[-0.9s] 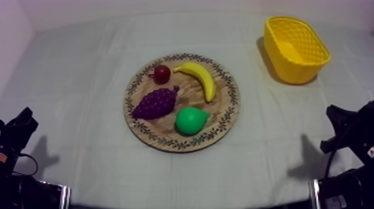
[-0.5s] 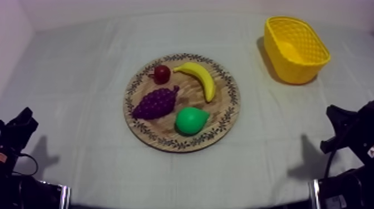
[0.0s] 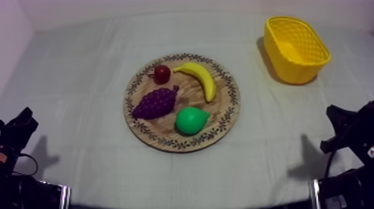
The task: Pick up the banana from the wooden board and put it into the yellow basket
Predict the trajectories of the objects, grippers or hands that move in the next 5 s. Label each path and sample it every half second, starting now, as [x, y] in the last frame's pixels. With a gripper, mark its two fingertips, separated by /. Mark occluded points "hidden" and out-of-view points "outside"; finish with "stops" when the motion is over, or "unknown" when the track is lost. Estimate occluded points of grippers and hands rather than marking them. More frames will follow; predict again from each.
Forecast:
robot's right gripper: [329, 109]/[329, 109] [329, 109]/[329, 108] [329, 109]/[329, 108] [329, 109]/[330, 108] [330, 99]/[330, 99] [324, 53]/[324, 53] [289, 29]/[290, 29] [252, 20]/[253, 19] [227, 14]/[235, 9] [207, 31]/[240, 12] [196, 52]/[226, 33]

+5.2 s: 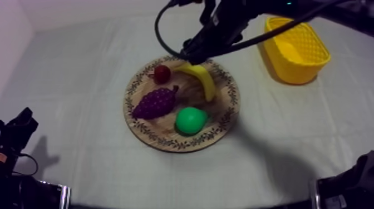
yellow banana: [199, 78] [199, 78] [199, 79] [230, 56] [276, 18] [304, 15] [306, 41] [293, 50] stops
robot's right gripper: [192, 62]/[219, 44] [189, 77]/[212, 61] [195, 80]/[204, 73] [210, 58]/[219, 52] [267, 13]/[277, 11] [304, 15]/[314, 14] [299, 27]/[320, 25] [337, 20]/[340, 21] [357, 60]/[357, 60] [338, 98]/[339, 98] [337, 105]/[337, 105]

